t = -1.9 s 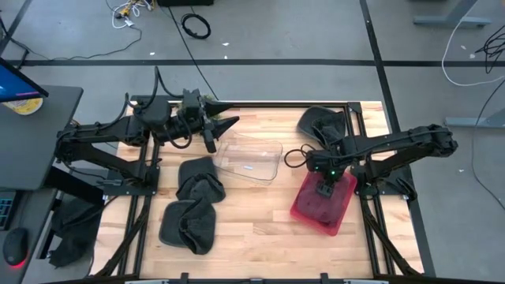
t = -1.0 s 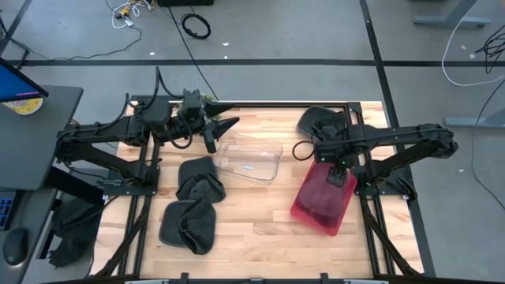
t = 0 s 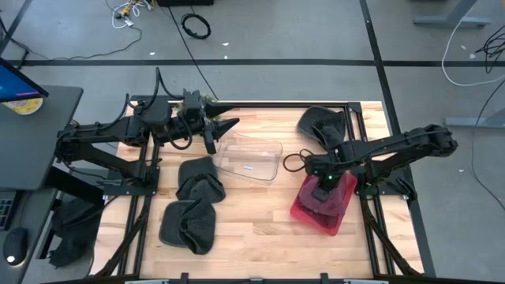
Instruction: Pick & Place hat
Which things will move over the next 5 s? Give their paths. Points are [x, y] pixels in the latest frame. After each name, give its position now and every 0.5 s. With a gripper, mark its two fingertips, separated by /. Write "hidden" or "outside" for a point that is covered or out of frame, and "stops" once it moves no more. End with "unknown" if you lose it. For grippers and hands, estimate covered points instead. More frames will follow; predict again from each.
dark gray cap: [323, 128] [323, 128] [323, 128] [323, 128] [323, 127] [312, 135] [301, 142] [290, 150] [281, 161] [273, 168] [268, 173]
robot's left gripper: [234, 106]/[239, 119] [234, 106]/[239, 118] [234, 106]/[239, 118] [234, 108]/[239, 121] [235, 110]/[239, 123] [232, 104]/[238, 119] [254, 114]/[255, 130] [253, 119]/[253, 133] [251, 122]/[248, 133] [252, 129]/[246, 140] [263, 156]/[255, 165]
robot's right gripper: [321, 194]/[321, 194] [331, 156]/[332, 155] [318, 149]/[328, 142] [317, 145]/[328, 138] [329, 143]/[329, 142] [328, 124]/[328, 124] [310, 127]/[310, 127] [302, 156]/[302, 156] [295, 171]/[295, 171] [283, 180]/[283, 180] [282, 180]/[282, 180]

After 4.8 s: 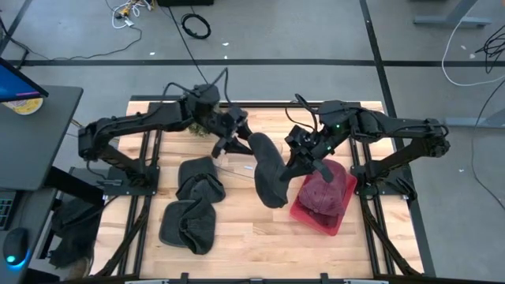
dark gray cap: [270, 171] [266, 175] [263, 177] [261, 162] [254, 145] [250, 157] [247, 163] [247, 165] [248, 167] [251, 167] [260, 161]
robot's left gripper: [260, 144]/[254, 154] [252, 168]/[246, 172] [247, 167]/[247, 167] [252, 154]/[252, 155] [247, 142]/[247, 143] [246, 155]/[246, 155] [241, 156]/[242, 156] [241, 155]/[241, 154] [243, 158]/[243, 158] [245, 161]/[245, 161] [250, 161]/[250, 162]
robot's right gripper: [281, 180]/[281, 180] [284, 180]/[284, 179] [285, 176]/[285, 174] [300, 164]/[306, 153] [313, 144]/[320, 136] [310, 143]/[315, 136] [303, 145]/[308, 140] [297, 146]/[301, 140] [295, 145]/[299, 139] stops

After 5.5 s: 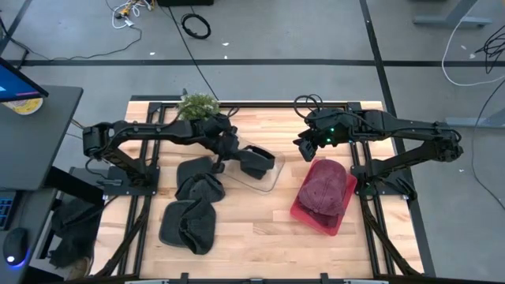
dark gray cap: [252, 161] [246, 154] [244, 156] [244, 168] [236, 169] [234, 168] stops
robot's left gripper: [241, 159]/[241, 160] [242, 150]/[242, 150] [241, 146]/[241, 146] [244, 164]/[245, 165] [234, 160]/[235, 160] [234, 154]/[237, 154] [230, 152]/[239, 154] [204, 143]/[214, 146] [177, 152]/[186, 157] [174, 173]/[182, 177] [173, 175]/[181, 179]

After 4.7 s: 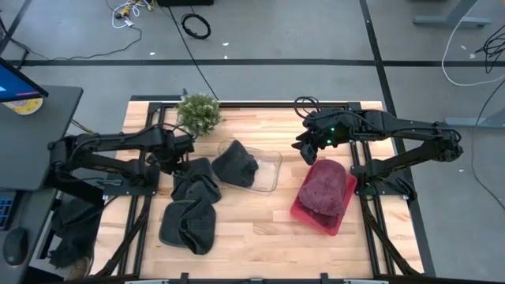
robot's left gripper: [172, 175]/[180, 179] [171, 175]/[180, 178] [177, 173]/[184, 176] [178, 175]/[178, 175] [175, 163]/[175, 163] [174, 131]/[174, 131] [176, 132]/[176, 132] [178, 135]/[178, 135] [192, 128]/[192, 128] [190, 119]/[190, 119] [185, 128]/[185, 129]
robot's right gripper: [293, 146]/[296, 139] [292, 145]/[296, 139] [292, 145]/[296, 139] [291, 145]/[296, 139] [279, 126]/[282, 122] [263, 108]/[268, 109] [237, 123]/[241, 126] [241, 129]/[245, 132] [235, 122]/[237, 125] [234, 141]/[234, 141] [233, 147]/[233, 147]

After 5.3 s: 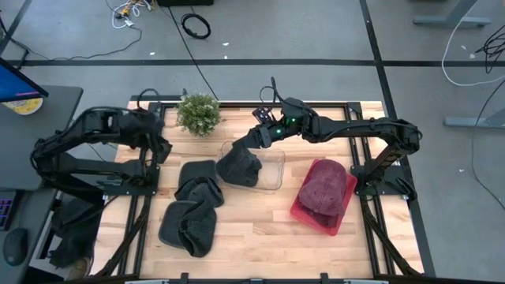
dark gray cap: [199, 185] [199, 185] [199, 185] [197, 178] [194, 152] [191, 105] [203, 80] [212, 74] [216, 75] [224, 77] [231, 80]
robot's left gripper: [169, 143]/[172, 146] [172, 166]/[183, 167] [177, 176]/[187, 176] [185, 174]/[186, 174] [175, 141]/[176, 141] [158, 92]/[159, 93] [181, 77]/[182, 77] [188, 74]/[188, 74] [186, 71]/[186, 71] [202, 75]/[202, 76] [203, 75]/[205, 77]
robot's right gripper: [234, 145]/[233, 144] [236, 150]/[235, 149] [236, 151]/[235, 150] [236, 151]/[235, 150] [236, 149]/[235, 148] [234, 140]/[233, 140] [231, 114]/[233, 109] [232, 109]/[236, 98] [236, 101]/[239, 89] [239, 98]/[241, 87] [241, 91]/[241, 88]

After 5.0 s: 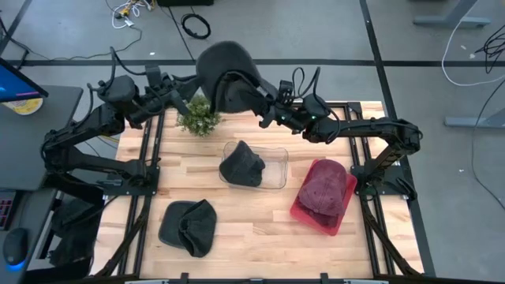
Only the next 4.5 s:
dark gray cap: [231, 80] [241, 89] [251, 98] [260, 104] [266, 103] [266, 104] [265, 105] [262, 105] [256, 101] [244, 94]
robot's left gripper: [203, 75]/[205, 77] [195, 72]/[197, 76] [195, 68]/[193, 65] [223, 89]/[221, 83] [227, 93]/[226, 88] [229, 98]/[227, 92] [236, 108]/[235, 103] [239, 104]/[238, 103] [235, 97]/[235, 97] [222, 92]/[221, 92]
robot's right gripper: [241, 91]/[241, 88] [254, 76]/[254, 76] [268, 79]/[269, 79] [262, 101]/[262, 101] [270, 88]/[270, 88] [277, 79]/[277, 79] [271, 83]/[271, 83] [267, 86]/[267, 85] [261, 100]/[269, 87] [274, 99]/[293, 79]

